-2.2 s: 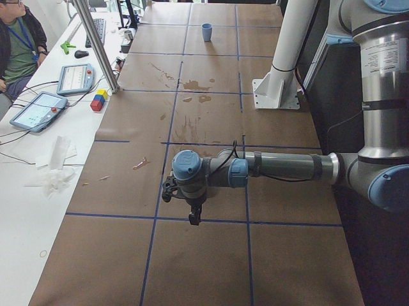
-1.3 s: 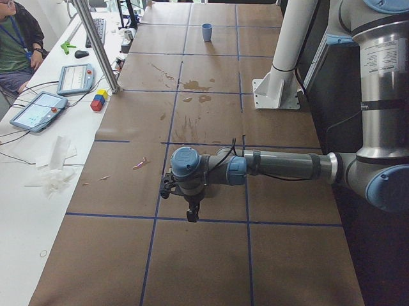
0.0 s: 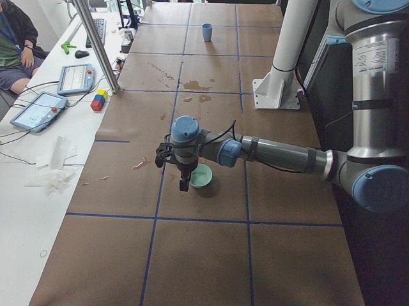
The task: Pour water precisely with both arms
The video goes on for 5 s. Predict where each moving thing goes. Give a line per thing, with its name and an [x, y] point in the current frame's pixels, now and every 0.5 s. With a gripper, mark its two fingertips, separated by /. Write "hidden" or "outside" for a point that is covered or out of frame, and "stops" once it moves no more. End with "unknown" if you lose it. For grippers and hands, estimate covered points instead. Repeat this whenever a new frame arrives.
light green bowl: [200, 176] [199, 176] [199, 176] [198, 176] [191, 154] [184, 132] [187, 102] [193, 90] [197, 89] stops
robot's left gripper: [186, 189]/[190, 169] [190, 196]/[192, 177] [198, 193]/[199, 176] [200, 188]/[200, 181] [198, 178]/[198, 177] [186, 146]/[186, 146] [190, 109]/[190, 108] [198, 96]/[198, 96] [200, 98]/[199, 95] [200, 99]/[199, 90] [201, 99]/[202, 88]

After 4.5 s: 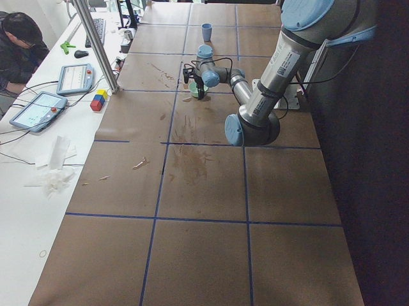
robot's left gripper: [200, 99]/[199, 90] [201, 100]/[202, 89] [201, 108]/[202, 96] [202, 116]/[203, 104] stops
robot's right gripper: [208, 4]/outside [205, 6]/[202, 2] [204, 9]/[201, 4] [208, 15]/[206, 10] [216, 23]/[214, 17] [217, 30]/[216, 24] [216, 35]/[215, 28] [213, 36]/[212, 30] [211, 37]/[210, 31] stops

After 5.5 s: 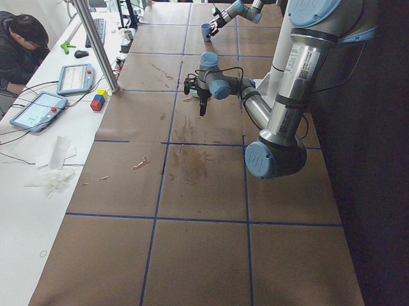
blue cup: [206, 32] [205, 31] [204, 30] [200, 33] [196, 38] [194, 44] [192, 49] [192, 54] [194, 59] [195, 63] [195, 64]
robot's right gripper: [208, 37]/[207, 31] [207, 36]/[206, 31] [205, 35]/[205, 29] [203, 36]/[202, 29] [198, 45]/[196, 38] [193, 50]/[191, 42] [191, 55]/[188, 46] [195, 64]/[192, 54] [197, 70]/[194, 58] stops

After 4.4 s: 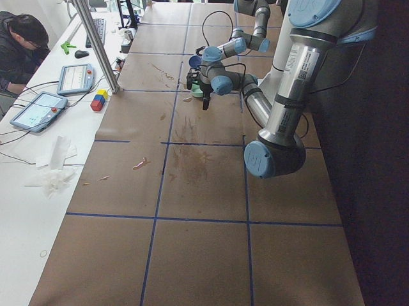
blue cup: [195, 62] [195, 63] [194, 64] [194, 64] [194, 64] [194, 64] [194, 63] [193, 59] [192, 54] [191, 43] [193, 38]
robot's right gripper: [197, 71]/[194, 60] [196, 71]/[192, 60] [196, 72]/[192, 61] [196, 72]/[192, 60] [196, 71]/[191, 60] [196, 71]/[191, 60] [195, 71]/[191, 60] [195, 69]/[192, 58] [195, 62]/[193, 52] [193, 51]/[192, 42] [192, 41]/[192, 33]

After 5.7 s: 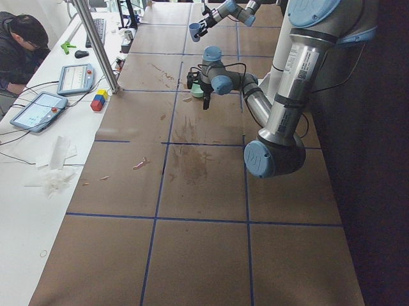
robot's right gripper: [196, 37]/[196, 31] [199, 37]/[198, 31] [200, 37]/[200, 31] [200, 38]/[200, 32] [201, 38]/[200, 30] [202, 36]/[201, 29] [204, 35]/[204, 29] [208, 34]/[207, 29] [214, 33]/[212, 28] [219, 28]/[216, 24] [218, 16]/[215, 12]

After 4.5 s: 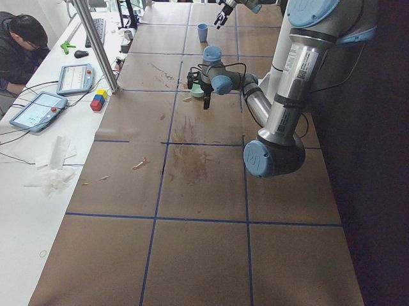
light green bowl: [198, 89] [198, 89] [198, 89] [198, 89] [198, 89] [198, 89] [198, 89] [198, 89] [198, 89] [197, 85] [196, 81]
robot's left gripper: [206, 109]/[207, 96] [206, 109]/[207, 96] [206, 108]/[207, 95] [206, 105]/[206, 92] [207, 99]/[206, 87] [205, 97]/[203, 85] [204, 99]/[201, 88] [203, 98]/[200, 89] [202, 96]/[202, 95] [203, 96]/[203, 95] [201, 90]/[201, 90]
robot's right gripper: [219, 27]/[216, 23] [218, 15]/[215, 12] [215, 10]/[212, 5] [211, 6]/[209, 1] outside stops

